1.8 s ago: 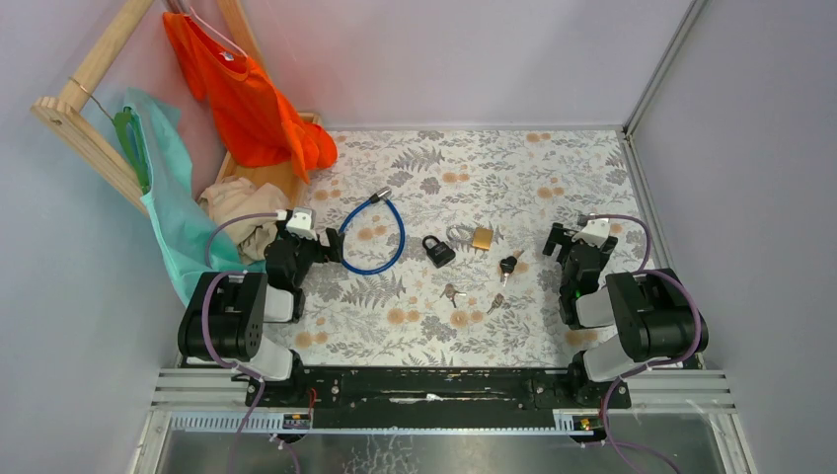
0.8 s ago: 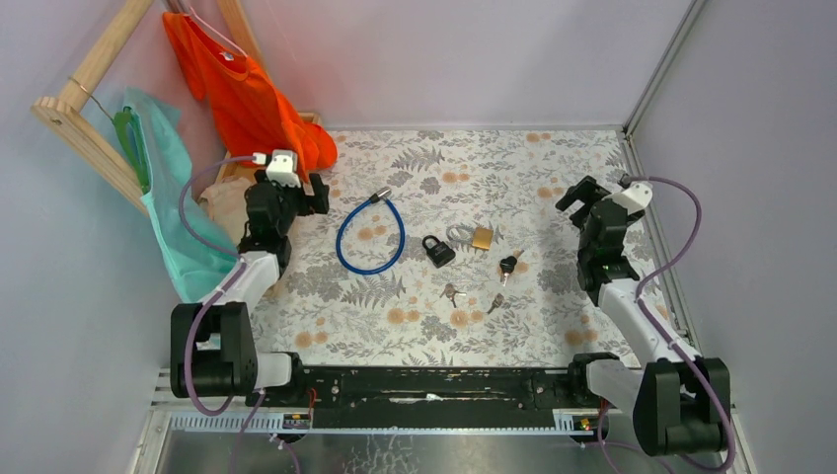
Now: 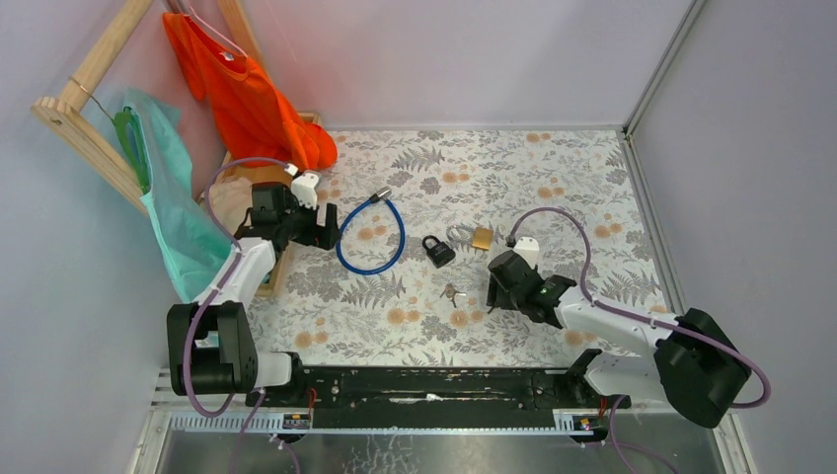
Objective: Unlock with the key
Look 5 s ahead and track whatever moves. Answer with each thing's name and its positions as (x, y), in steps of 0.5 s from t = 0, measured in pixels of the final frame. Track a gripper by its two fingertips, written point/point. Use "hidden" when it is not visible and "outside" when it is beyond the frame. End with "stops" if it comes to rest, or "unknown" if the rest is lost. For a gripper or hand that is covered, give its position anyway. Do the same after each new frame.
small silver keys: (496, 302) (496, 302) (484, 307) (470, 301) (448, 283) (427, 273) (419, 272) (417, 270) (414, 265) (411, 247) (414, 243)
robot's left gripper: (310, 223)/(340, 233) (316, 223)/(345, 234) (326, 225)/(351, 239) (346, 234)/(366, 251) (394, 256)/(400, 277) (420, 256)/(418, 279) (423, 266)/(413, 289) (419, 275)/(414, 283) (412, 262)/(411, 266) (397, 243)/(403, 272) (416, 252)/(421, 272)
robot's right gripper: (492, 294)/(512, 296) (496, 296)/(503, 297) (487, 299)/(487, 299) (476, 294)/(476, 294) (448, 271)/(448, 271) (429, 265)/(429, 265) (422, 263)/(422, 263) (421, 260)/(421, 260) (419, 258)/(419, 258) (416, 240)/(416, 240) (416, 233)/(416, 233)

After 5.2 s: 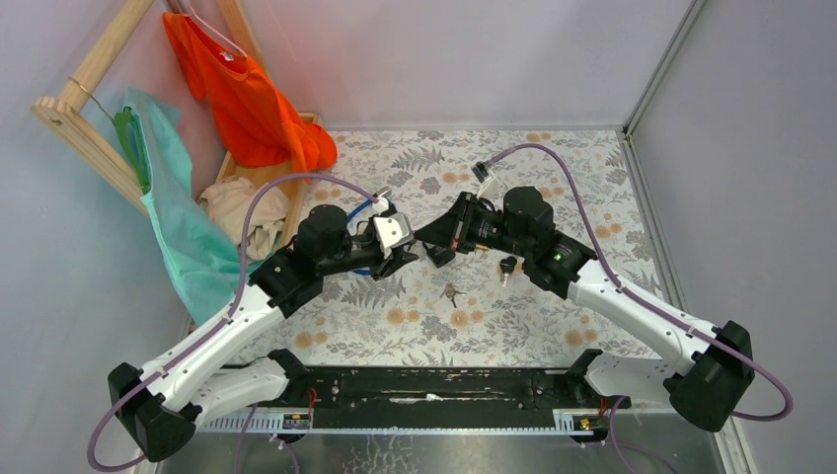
small silver keys: (415, 241) (414, 241) (411, 245) (400, 257) (404, 259) (405, 256) (404, 252) (402, 247) (407, 235) (423, 244) (419, 269)
robot's left gripper: (416, 244)/(421, 257) (415, 246)/(417, 251) (413, 245)/(413, 245) (396, 250)/(396, 250) (406, 240)/(406, 240) (406, 232)/(406, 232) (405, 229)/(405, 229) (405, 224)/(405, 224) (405, 219)/(404, 219) (391, 151)/(403, 199) (408, 246)/(411, 266)
robot's right gripper: (416, 233)/(416, 233) (418, 234)/(418, 234) (417, 235)/(424, 236) (435, 213)/(449, 215) (419, 238)/(424, 241) (403, 242)/(405, 243) (402, 237)/(407, 236) (400, 242)/(402, 243) (405, 238)/(405, 238) (428, 234)/(428, 234) (418, 266)/(418, 266)

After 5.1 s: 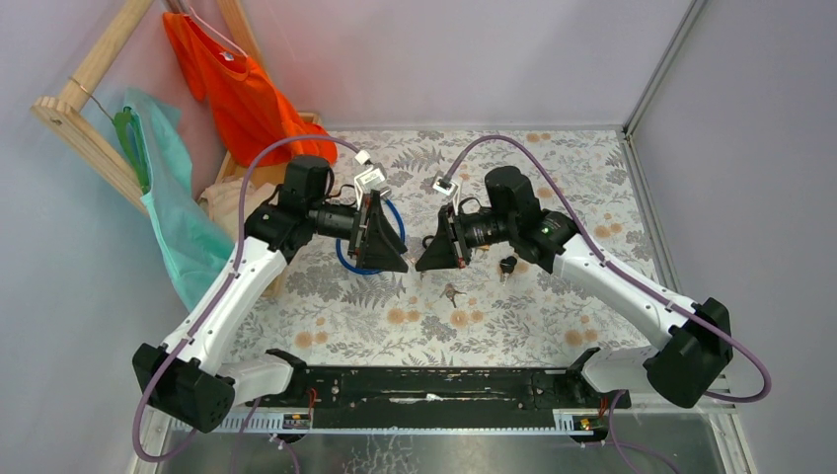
blue cable lock: (371, 233) (371, 233) (371, 233) (371, 233) (371, 233) (371, 233) (371, 233) (371, 233) (370, 235) (362, 243) (358, 266)
small silver keys: (418, 272) (416, 271) (413, 273) (414, 253) (420, 241) (429, 232) (440, 233) (442, 234) (441, 229) (440, 226) (431, 257)
robot's left gripper: (409, 250)/(410, 267) (411, 257)/(411, 257) (410, 256)/(410, 256) (411, 245)/(411, 245) (411, 239)/(411, 239) (383, 214)/(403, 224) (355, 194)/(379, 205) (355, 193)/(372, 205) (367, 202)/(368, 204) (372, 193)/(372, 193) (375, 235)/(375, 235)
robot's right gripper: (417, 266)/(417, 266) (414, 268)/(414, 268) (413, 268)/(417, 259) (415, 248)/(415, 246) (416, 245)/(416, 245) (432, 228)/(432, 228) (448, 233)/(448, 233) (449, 233)/(449, 233) (447, 228)/(447, 228) (444, 218)/(444, 218) (435, 250)/(435, 250)

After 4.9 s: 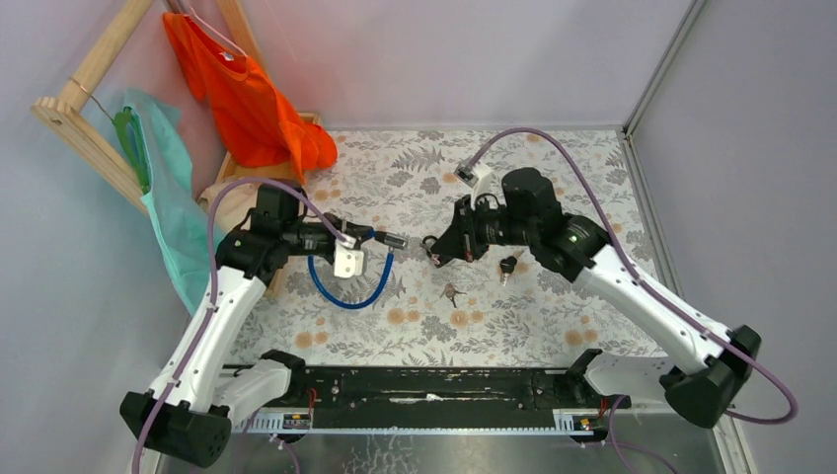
blue cable lock: (357, 266) (363, 264) (366, 263) (367, 263) (368, 263) (368, 263) (371, 258) (372, 246) (374, 233) (382, 245) (386, 251)
small silver keys: (430, 257) (432, 261) (431, 260) (428, 258) (428, 258) (427, 257) (423, 254) (423, 252) (424, 250) (431, 236) (442, 203)
robot's left gripper: (374, 233)/(374, 233) (380, 233)/(380, 233) (385, 234)/(385, 234) (385, 234)/(385, 234) (386, 235)/(386, 235) (387, 234)/(387, 234) (389, 234)/(389, 234) (391, 233)/(391, 233) (393, 219)/(393, 219) (398, 200)/(398, 200) (403, 202)/(403, 202)
robot's right gripper: (433, 248)/(433, 248) (438, 256)/(438, 256) (432, 257)/(432, 257) (430, 254)/(430, 254) (431, 252)/(431, 252) (431, 249)/(431, 249) (423, 248)/(423, 248) (424, 246)/(424, 246) (425, 241)/(425, 241) (433, 226)/(433, 235) (447, 226)/(465, 227)

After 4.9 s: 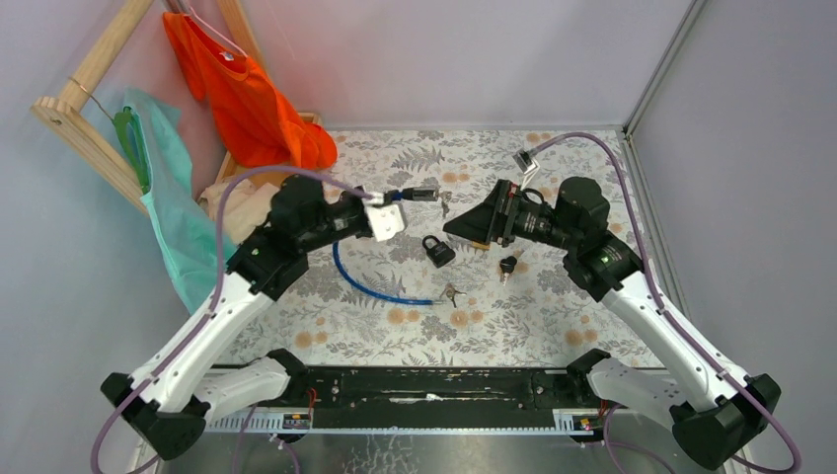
blue cable lock: (385, 247) (399, 271) (399, 274) stops
small silver keys: (443, 203) (432, 200) (418, 203) (411, 202) (405, 204) stops
black-headed keys: (509, 266) (509, 266) (509, 266) (509, 266) (509, 266) (509, 266) (508, 266) (506, 268) (506, 273) (510, 285) (511, 293)
robot's left gripper: (402, 197)/(402, 197) (395, 204)/(395, 204) (385, 213)/(385, 213) (380, 210)/(380, 210) (363, 203)/(383, 219) (364, 188)/(391, 208) (366, 177)/(394, 198) (366, 180)/(392, 201) (357, 162)/(388, 181) (364, 163)/(393, 184) (369, 169)/(397, 190)
robot's right gripper: (445, 225)/(460, 226) (464, 226)/(491, 228) (484, 236)/(519, 244) (494, 259)/(528, 265) (495, 260)/(524, 264) (501, 253)/(522, 257) (495, 249)/(519, 255) (499, 253)/(516, 258) (504, 257)/(504, 257) (499, 261)/(515, 264) (503, 280)/(523, 285)

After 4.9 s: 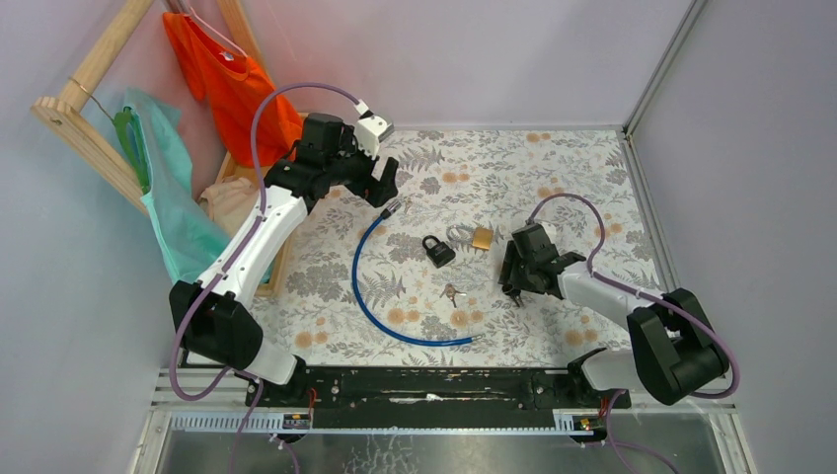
black-headed keys: (513, 292) (504, 294) (497, 293) (496, 293) (495, 294) (493, 291) (478, 273) (459, 242) (452, 228) (447, 228) (443, 228)
robot's left gripper: (369, 168)/(396, 190) (371, 169)/(397, 191) (371, 171)/(398, 193) (381, 184)/(404, 205) (381, 184)/(404, 205) (381, 184)/(404, 205) (390, 203)/(408, 222) (424, 249)/(432, 261) (441, 243)/(442, 244) stops
robot's right gripper: (503, 279)/(524, 284) (507, 278)/(507, 278) (509, 284)/(509, 284) (497, 271)/(510, 274) (493, 295)/(506, 298) (495, 292)/(498, 293) (487, 281)/(487, 281) (457, 242)/(457, 242) (449, 225)/(449, 225) (441, 228)/(441, 228) (435, 231)/(436, 232)

